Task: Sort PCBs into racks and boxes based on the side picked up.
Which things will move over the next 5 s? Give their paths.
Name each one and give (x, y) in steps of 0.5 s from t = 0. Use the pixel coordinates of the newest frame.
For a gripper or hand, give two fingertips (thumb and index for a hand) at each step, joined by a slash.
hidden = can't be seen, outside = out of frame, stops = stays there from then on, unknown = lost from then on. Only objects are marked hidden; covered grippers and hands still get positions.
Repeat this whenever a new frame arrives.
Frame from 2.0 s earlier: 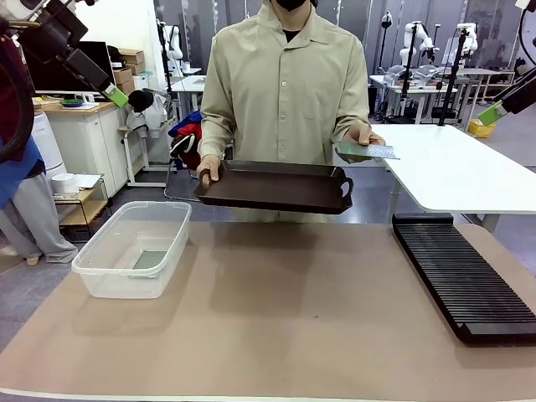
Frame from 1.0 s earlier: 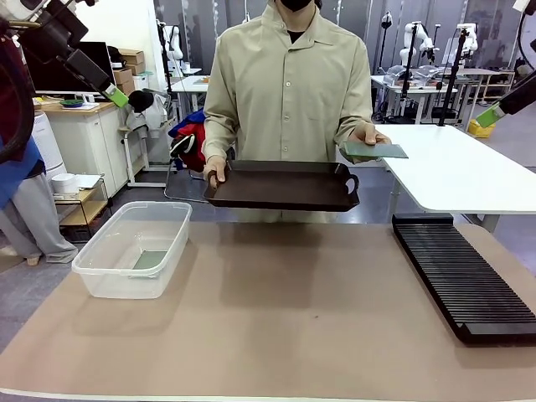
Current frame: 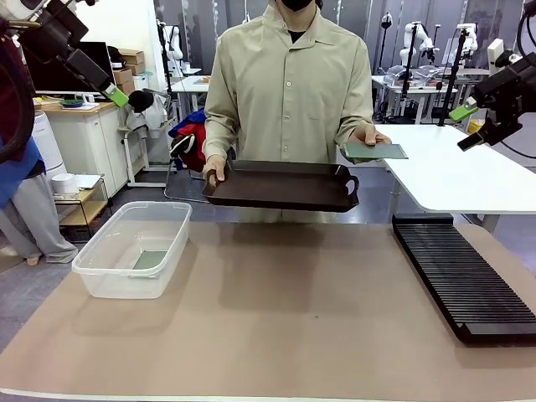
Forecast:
dark brown tray: (281, 186) (280, 188) (278, 189) (277, 190) (276, 191) stops
robot's right gripper: (459, 148)/(452, 121) (459, 146)/(451, 119) (442, 156)/(435, 125) (413, 157)/(412, 122) (397, 162)/(397, 127) (398, 162)/(398, 127) (389, 167)/(390, 132) (384, 152)/(385, 144) (384, 156)/(386, 143) (383, 153)/(384, 152) (383, 153)/(384, 152)

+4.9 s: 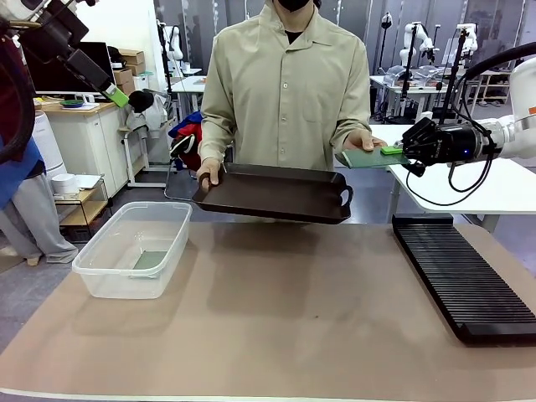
green circuit board: (375, 157) (375, 157) (375, 157) (375, 157) (375, 157) (375, 157) (375, 157) (387, 151) (411, 143) (432, 147) (431, 151)
dark brown tray: (273, 193) (272, 193) (272, 193) (270, 192) (266, 189) (266, 181) (274, 182) (278, 184) stops
hand on the left: (214, 183)/(206, 190) (214, 183)/(206, 189) (214, 183)/(206, 188) (212, 182)/(203, 187) (208, 180)/(199, 185) (207, 177)/(199, 182) (216, 177)/(207, 182) (221, 178)/(212, 183) (225, 177)/(215, 183) stops
hand on the right: (368, 150)/(379, 155) (368, 150)/(379, 155) (368, 150)/(379, 155) (355, 161)/(366, 173) (336, 174)/(346, 195) (326, 167)/(337, 185) (332, 169)/(343, 185) (336, 172)/(347, 187) stops
robot's right gripper: (383, 153)/(384, 152) (384, 153)/(384, 152) (384, 153)/(384, 152) (384, 153)/(384, 152) (384, 153)/(384, 152) (384, 153)/(384, 152) (384, 153)/(384, 152) (397, 145)/(397, 144) (421, 137)/(421, 136) (442, 140)/(442, 140) (438, 143)/(439, 143)

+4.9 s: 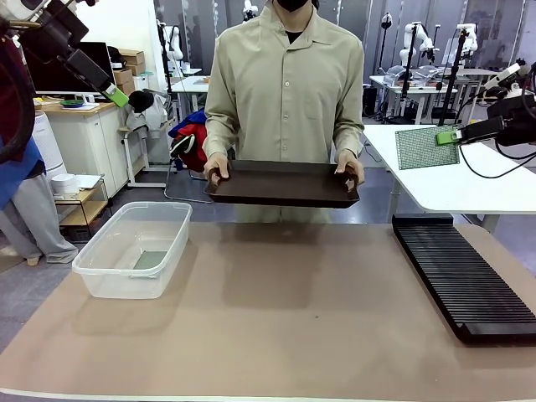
green circuit board: (427, 147) (445, 163) (458, 184) (461, 192) (458, 198) (456, 214) (459, 225) (456, 235) (451, 237) (447, 240) (447, 240)
robot's right gripper: (438, 141)/(438, 140) (453, 156)/(454, 156) (469, 180)/(470, 181) (470, 184)/(471, 184) (467, 191)/(467, 191) (464, 207)/(465, 208) (468, 220)/(468, 221) (462, 228)/(462, 229) (457, 231)/(458, 232) (454, 233)/(454, 233) (453, 234)/(454, 234)

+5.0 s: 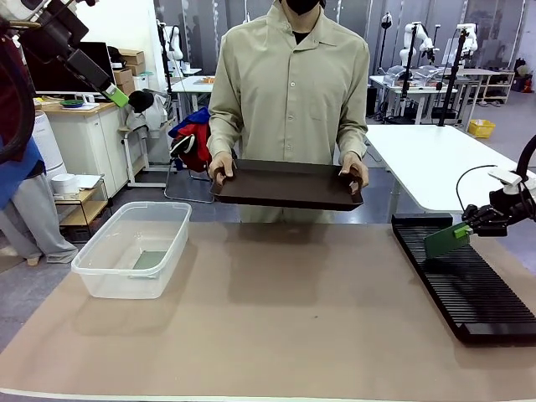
robot's right gripper: (453, 234)/(454, 234) (452, 235)/(453, 235) (449, 235)/(457, 240) (448, 237)/(467, 250) (452, 228)/(474, 243) (458, 213)/(478, 226) (459, 212)/(479, 225) (458, 210)/(479, 223) (460, 180)/(481, 189) (482, 158)/(492, 164) (485, 160)/(493, 169)

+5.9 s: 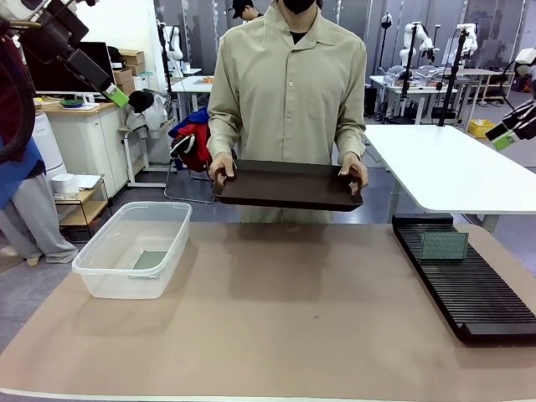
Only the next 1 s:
robot's right gripper: (487, 139)/(494, 147) (493, 123)/(499, 131) (495, 120)/(500, 130)

